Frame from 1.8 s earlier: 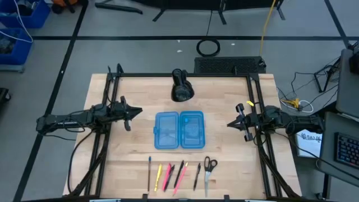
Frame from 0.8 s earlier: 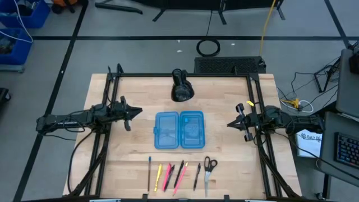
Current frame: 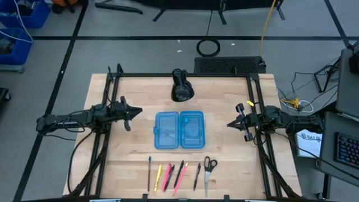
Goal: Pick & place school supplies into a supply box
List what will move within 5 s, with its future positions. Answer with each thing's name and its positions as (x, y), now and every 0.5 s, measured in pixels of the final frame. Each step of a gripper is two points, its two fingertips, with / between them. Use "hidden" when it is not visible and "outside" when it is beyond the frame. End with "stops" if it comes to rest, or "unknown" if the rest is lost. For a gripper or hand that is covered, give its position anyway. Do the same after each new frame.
robot's left gripper: (142, 109)/(143, 110) (142, 109)/(143, 110) (142, 109)/(143, 110) (142, 109)/(142, 110) (141, 118)/(141, 119) (147, 110)/(147, 112) (151, 128)/(152, 129) (145, 161)/(146, 162) (148, 158)/(151, 160) (145, 158)/(152, 161) (146, 160)/(153, 163)

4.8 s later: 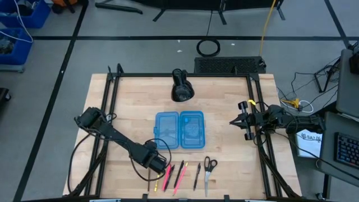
brown pencil with blue eraser: (149, 174) (150, 174) (151, 172) (157, 166) (169, 156) (187, 138) (194, 131) (188, 127) (185, 128) (184, 130) (183, 132)
robot's left gripper: (146, 160)/(153, 163) (151, 161)/(154, 163) (153, 160)/(154, 161) (161, 157)/(162, 158) (178, 144)/(179, 144) (191, 121)/(192, 121) (197, 119)/(197, 119) (189, 114)/(189, 114) (187, 116)/(187, 116) (186, 118)/(186, 118) (186, 121)/(187, 121)

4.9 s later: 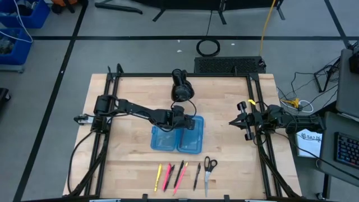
robot's left gripper: (186, 120)/(186, 120) (187, 122)/(189, 122) (189, 120)/(191, 120) (183, 122)/(185, 122) (182, 123)/(187, 124) (192, 125)/(195, 127) (192, 130)/(192, 130) (190, 130)/(190, 130) (192, 124)/(192, 124) (192, 122)/(192, 122) (189, 126)/(189, 126)

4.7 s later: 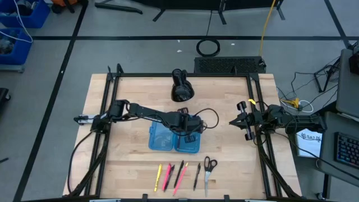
robot's left gripper: (191, 124)/(191, 124) (189, 125)/(189, 125) (183, 122)/(183, 122) (183, 124)/(183, 124) (188, 121)/(188, 124) (156, 140)/(157, 143) (150, 152)/(152, 155) (163, 157)/(163, 157) (153, 137)/(153, 137) (150, 133)/(150, 133) (152, 124)/(152, 125)

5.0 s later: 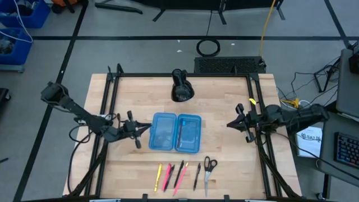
black-handled scissors: (209, 175) (209, 175) (209, 175) (209, 175) (209, 175) (209, 175) (209, 175) (209, 175) (211, 174) (214, 171) (216, 168)
robot's left gripper: (152, 124)/(152, 125) (152, 114)/(153, 115) (154, 109)/(155, 110) stops
robot's right gripper: (229, 124)/(229, 124) (213, 143)/(213, 143) (208, 168)/(208, 168) (204, 167)/(204, 167) (199, 167)/(203, 166) (208, 166)/(214, 165) (207, 164)/(212, 163) (209, 165)/(214, 164) (213, 161)/(218, 159) (213, 155)/(216, 151) (215, 157)/(216, 155)

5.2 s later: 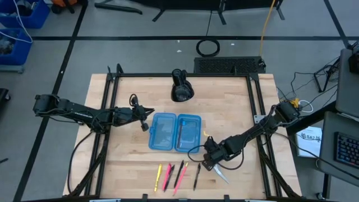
black-handled scissors: (216, 168) (214, 167) (208, 167) (199, 167) (191, 166) (191, 148) (188, 132) (190, 126) (190, 130) (191, 132) (193, 134)
robot's right gripper: (214, 158)/(216, 156) (208, 155)/(209, 155) (203, 158)/(204, 157) (195, 162)/(195, 162) (190, 154)/(190, 154) (191, 138)/(191, 137) (189, 120)/(189, 120) (191, 114)/(191, 114) (191, 118)/(191, 118) (189, 123)/(190, 123) (192, 125)/(192, 125)

